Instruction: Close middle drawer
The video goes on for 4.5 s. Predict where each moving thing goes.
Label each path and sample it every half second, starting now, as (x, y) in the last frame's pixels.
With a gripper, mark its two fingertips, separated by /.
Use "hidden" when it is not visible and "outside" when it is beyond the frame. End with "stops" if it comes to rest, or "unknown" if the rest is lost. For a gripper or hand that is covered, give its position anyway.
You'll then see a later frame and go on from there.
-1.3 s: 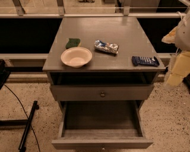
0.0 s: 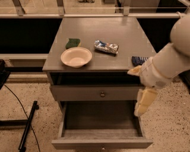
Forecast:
gray wooden drawer with knob: (102, 125) (102, 125) (102, 125) (102, 125) (102, 125) (102, 125) (102, 125) (102, 125) (102, 122) (102, 118)
robot gripper: (128, 72)/(137, 115) (122, 86)/(131, 127) (119, 100)/(126, 142) (119, 112)/(123, 151) (122, 117)/(124, 151) (125, 121)/(126, 151) (125, 133)/(126, 150) (126, 144)/(126, 148) (124, 145)/(124, 147) (122, 143)/(122, 146)

